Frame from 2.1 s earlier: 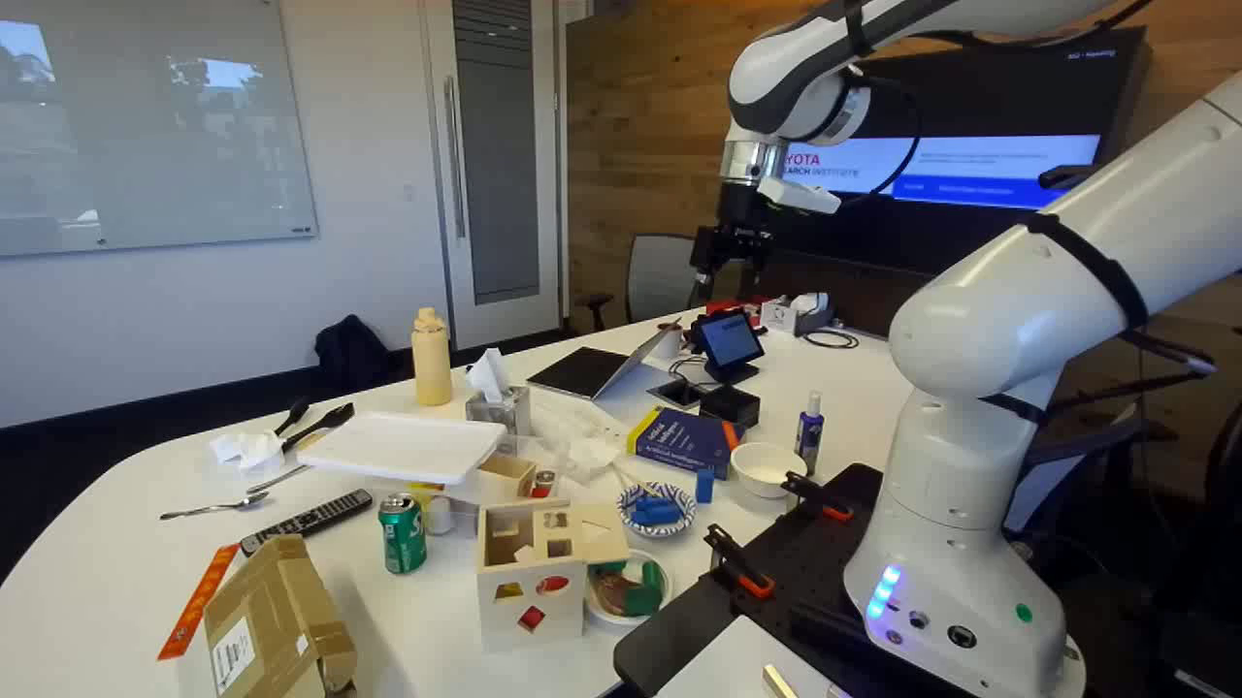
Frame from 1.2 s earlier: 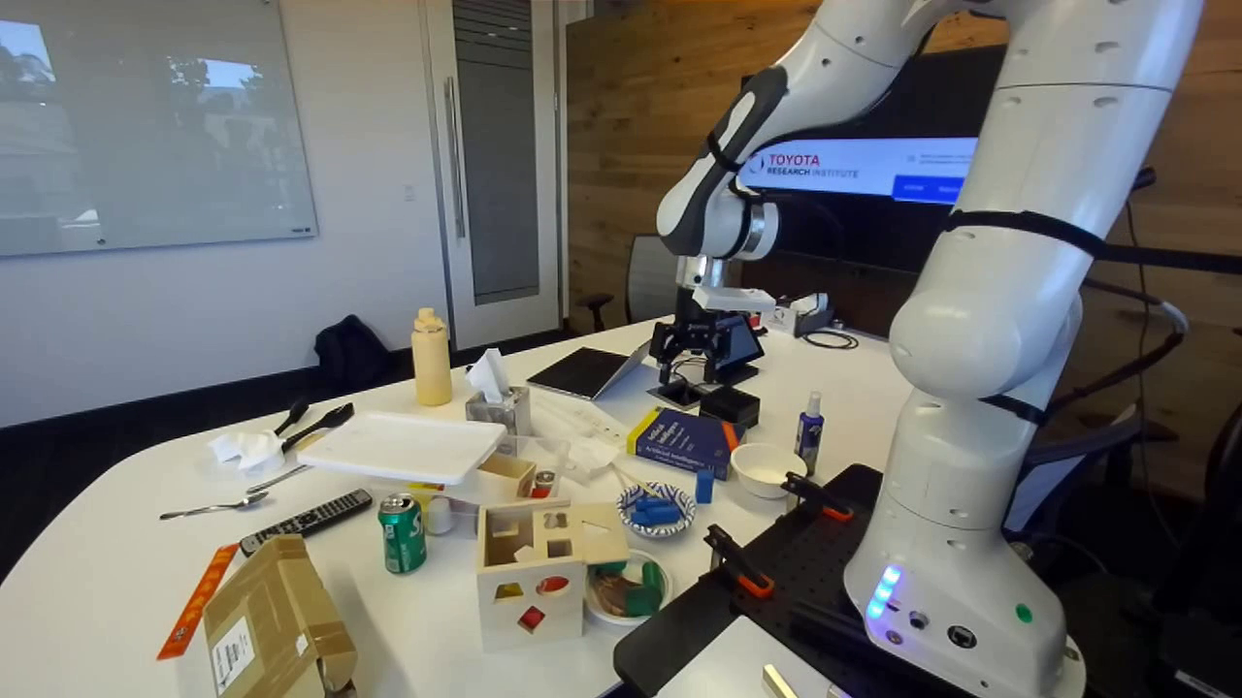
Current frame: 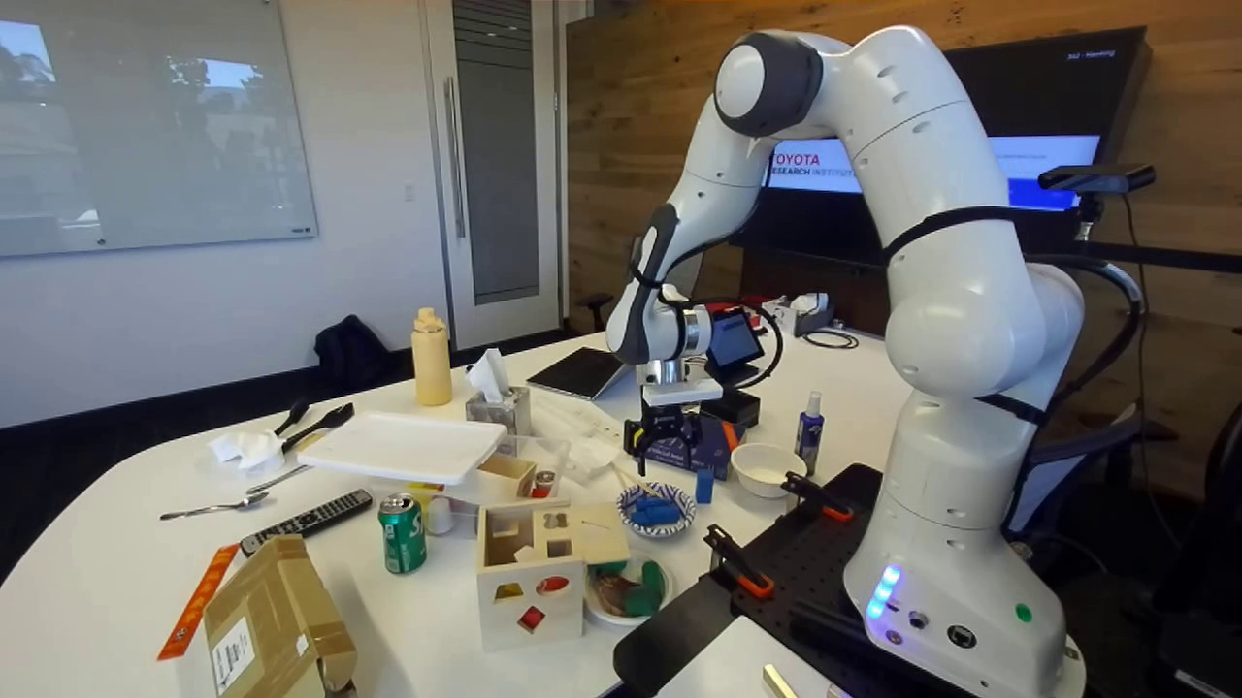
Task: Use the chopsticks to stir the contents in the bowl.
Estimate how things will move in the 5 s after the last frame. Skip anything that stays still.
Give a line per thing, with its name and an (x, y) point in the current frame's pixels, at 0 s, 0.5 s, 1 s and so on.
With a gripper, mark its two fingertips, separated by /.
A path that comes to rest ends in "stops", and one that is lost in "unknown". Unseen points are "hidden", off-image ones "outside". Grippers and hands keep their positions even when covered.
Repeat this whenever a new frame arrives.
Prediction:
wooden chopsticks: (635, 483) (635, 483) (635, 483) (636, 483) (636, 481) (635, 468) (639, 451) (650, 444) (673, 463) (687, 482) (689, 496)
gripper: (686, 466)/(645, 474) (678, 480)/(637, 488) (671, 487)/(633, 494) (656, 497)/(640, 500) (653, 498)/(650, 498) (651, 493)/(649, 494) (652, 466)/(649, 466) (668, 434)/(665, 434) (694, 454)/(690, 455) (708, 481)/(704, 481) (705, 492)/(702, 492)

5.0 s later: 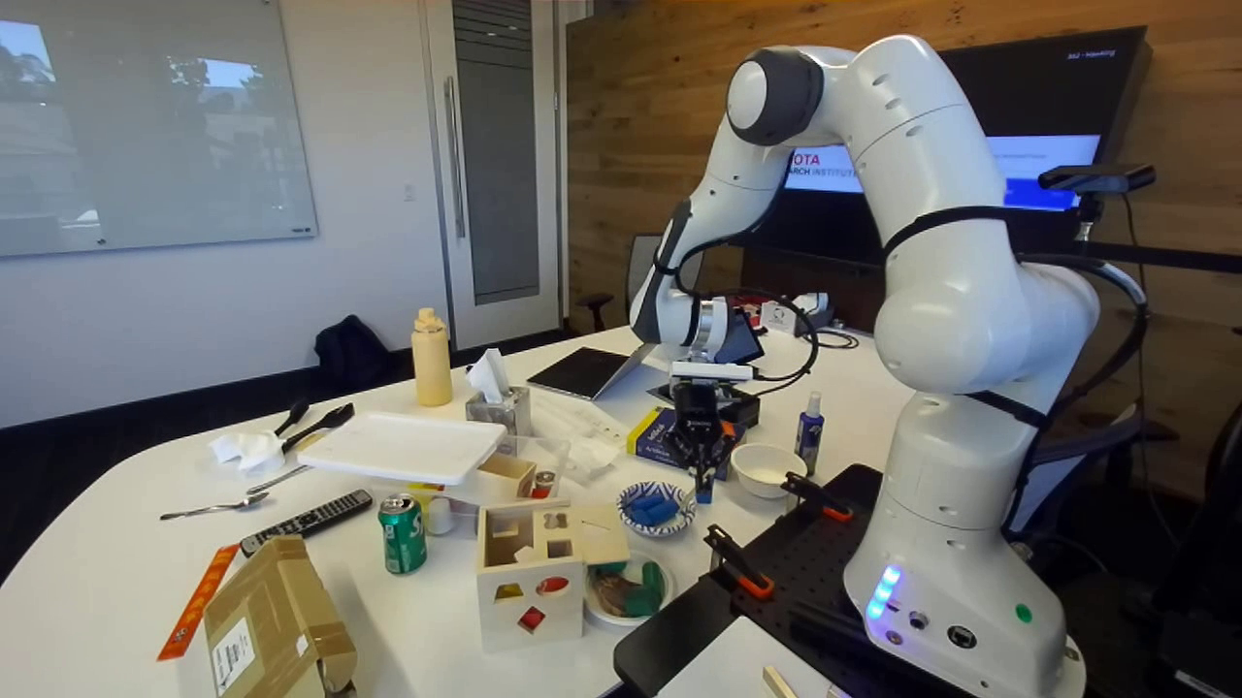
wooden chopsticks: (689, 496) (674, 500) (669, 494) stops
gripper: (705, 492)/(702, 492) (694, 498)/(691, 497) (684, 494)/(680, 493) (680, 488)/(677, 487) (671, 477)/(668, 476) (674, 480)/(671, 479) (680, 482)/(676, 481) stops

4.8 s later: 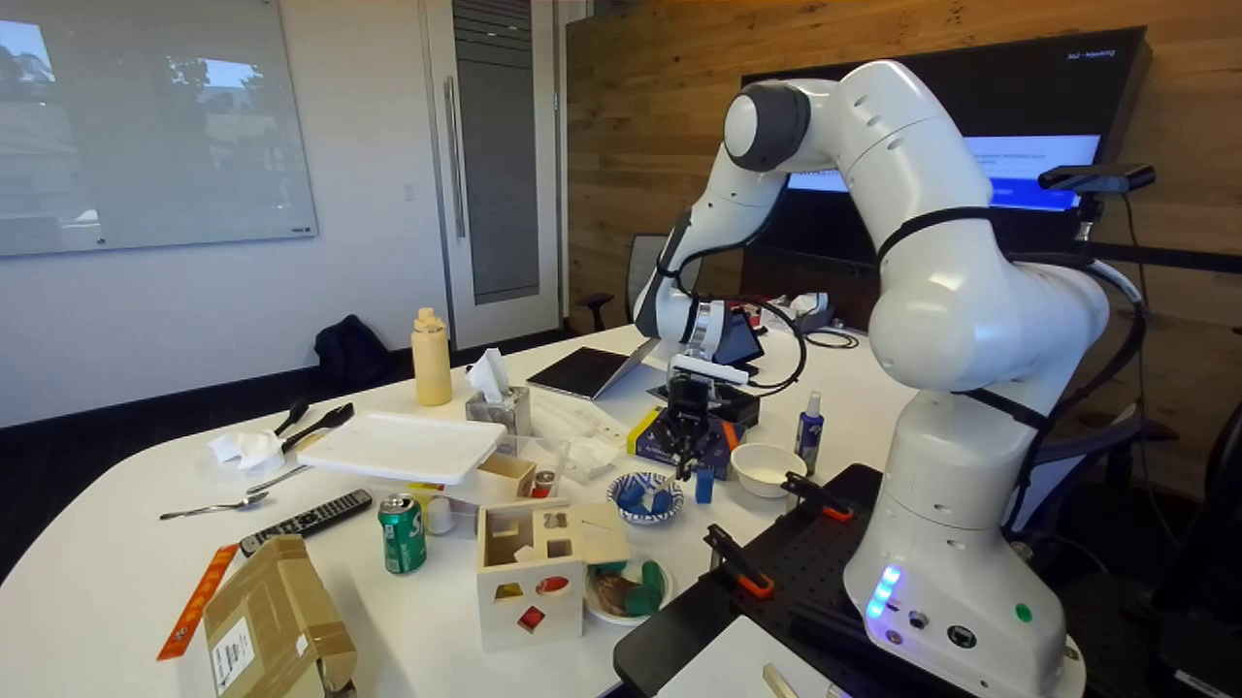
wooden chopsticks: (666, 487) (664, 490) (664, 490) (665, 489) (666, 488) (666, 486) (664, 479) (660, 463) (656, 448) (655, 455) (653, 472)
gripper: (685, 480)/(682, 480) (683, 485)/(679, 484) (679, 477)/(675, 476) (686, 476)/(683, 475) (685, 482)/(681, 481) (682, 479)/(678, 478) (690, 477)/(687, 476) (684, 470)/(681, 470) (674, 440)/(672, 440) (680, 459)/(678, 460) (667, 487)/(665, 488)

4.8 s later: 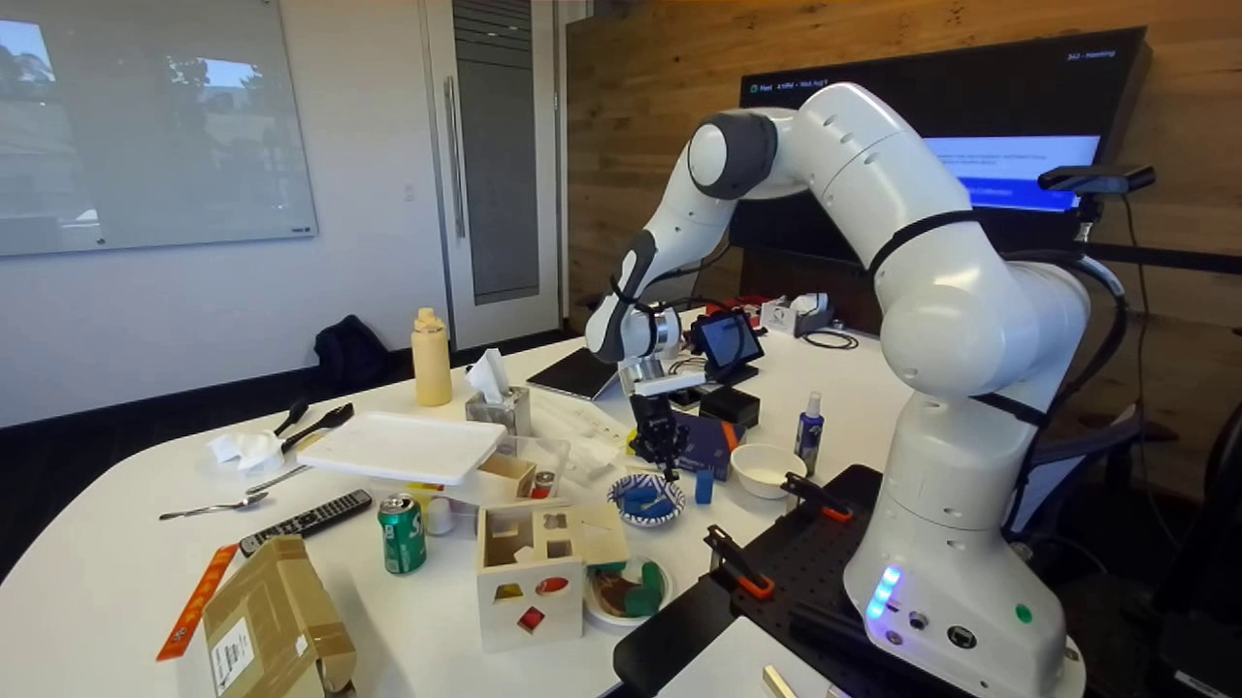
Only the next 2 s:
gripper: (674, 480)/(671, 481) (663, 489)/(660, 490) (669, 485)/(647, 493) (670, 469)/(635, 481) (670, 433)/(633, 443)

